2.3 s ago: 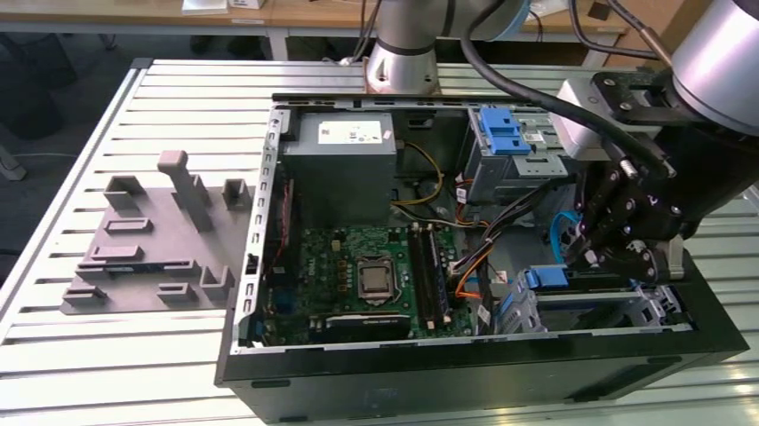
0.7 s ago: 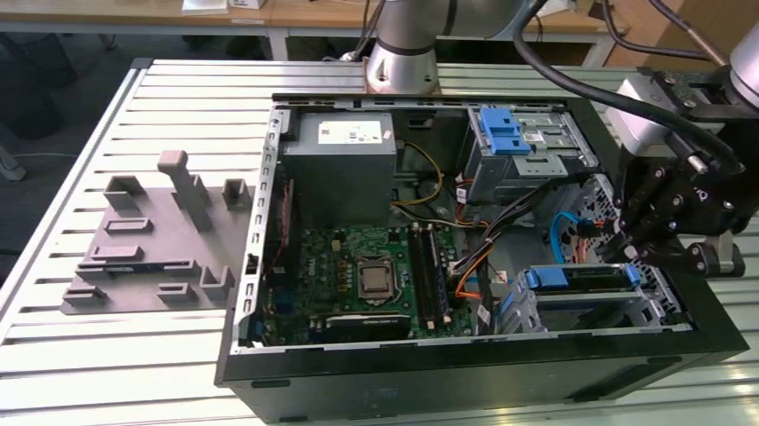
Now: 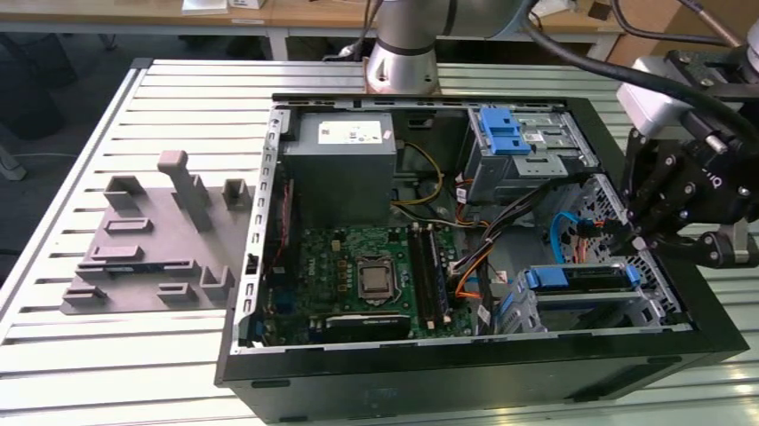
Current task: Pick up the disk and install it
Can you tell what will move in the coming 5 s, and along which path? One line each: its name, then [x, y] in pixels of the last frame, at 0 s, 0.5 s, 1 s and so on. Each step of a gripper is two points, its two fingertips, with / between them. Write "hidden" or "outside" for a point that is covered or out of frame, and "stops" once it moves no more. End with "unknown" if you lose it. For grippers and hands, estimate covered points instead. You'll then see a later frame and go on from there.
black robot gripper: [610, 247]/[615, 254] [612, 244]/[618, 251] [614, 239]/[619, 247] [614, 234]/[620, 241] [612, 227]/[618, 234] [611, 225]/[617, 232] [610, 223]/[616, 230] [608, 222]/[614, 230] [605, 219]/[611, 226] [602, 216]/[608, 222] [599, 212]/[605, 218]

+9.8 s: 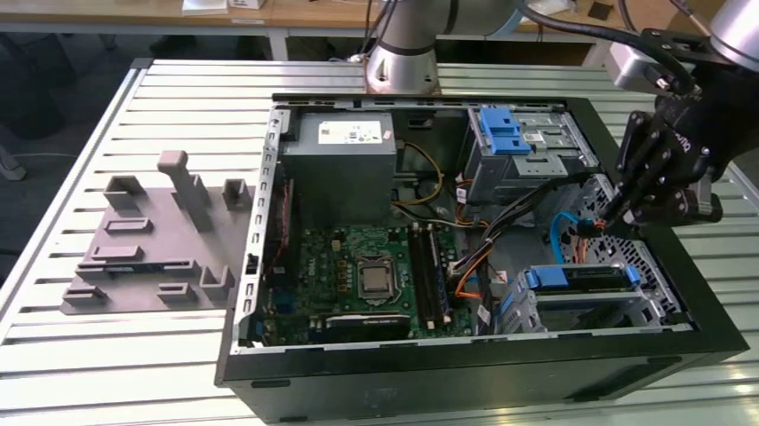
black robot gripper: [601, 219]/[607, 225] [601, 221]/[607, 227] [600, 223]/[606, 229] [600, 226]/[606, 232] [599, 230]/[605, 236] [599, 234]/[605, 240] [598, 239]/[604, 245] [598, 243]/[604, 249] stops

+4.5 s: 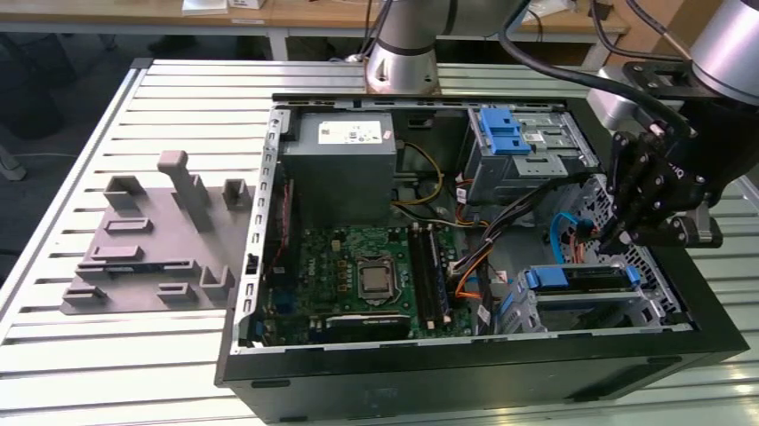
black robot gripper: [598, 246]/[604, 252] [596, 247]/[602, 253] [595, 249]/[601, 255] [595, 254]/[601, 260] [595, 258]/[601, 265] [594, 261]/[600, 268] [592, 262]/[598, 270] stops

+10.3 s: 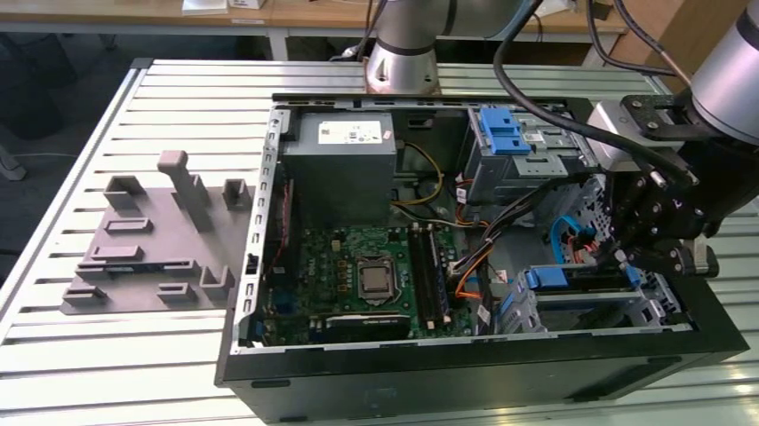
black robot gripper: [594, 263]/[600, 270] [593, 263]/[599, 270] [592, 262]/[598, 269] [591, 260]/[596, 267] [584, 259]/[590, 266] [585, 254]/[591, 261] [587, 247]/[593, 254] [586, 239]/[592, 246] [584, 237]/[590, 244] stops

